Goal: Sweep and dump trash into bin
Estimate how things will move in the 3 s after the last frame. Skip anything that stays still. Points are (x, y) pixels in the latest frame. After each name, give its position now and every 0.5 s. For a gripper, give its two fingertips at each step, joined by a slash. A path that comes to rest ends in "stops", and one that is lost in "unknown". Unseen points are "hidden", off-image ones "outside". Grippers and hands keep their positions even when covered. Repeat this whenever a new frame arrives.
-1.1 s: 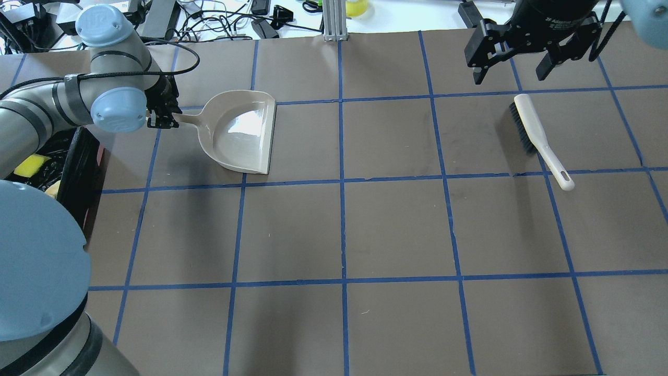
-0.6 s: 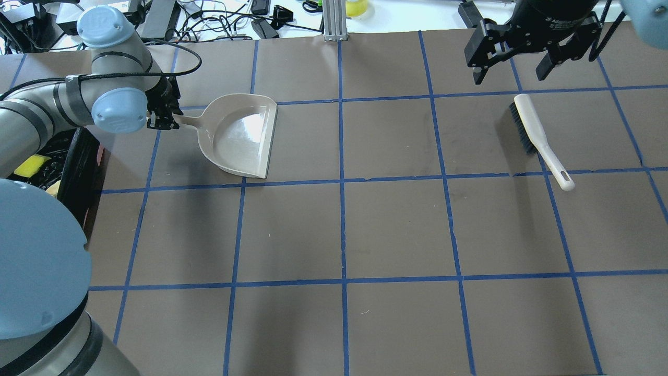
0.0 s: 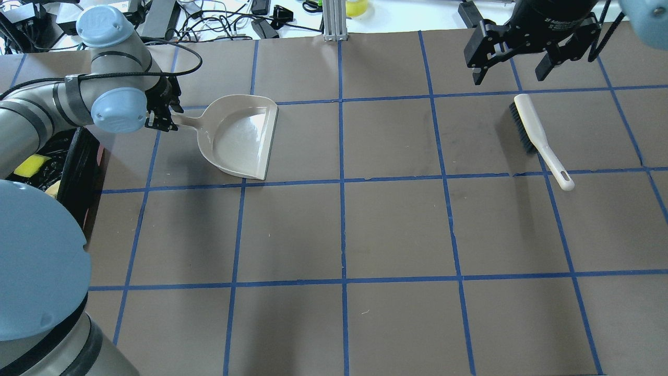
robot's left gripper: (173, 130)/(179, 109) (164, 112)/(176, 83) (149, 102)/(178, 72) (138, 110)/(179, 92) (132, 119)/(175, 104) (127, 116)/(175, 106) (146, 114)/(200, 112)

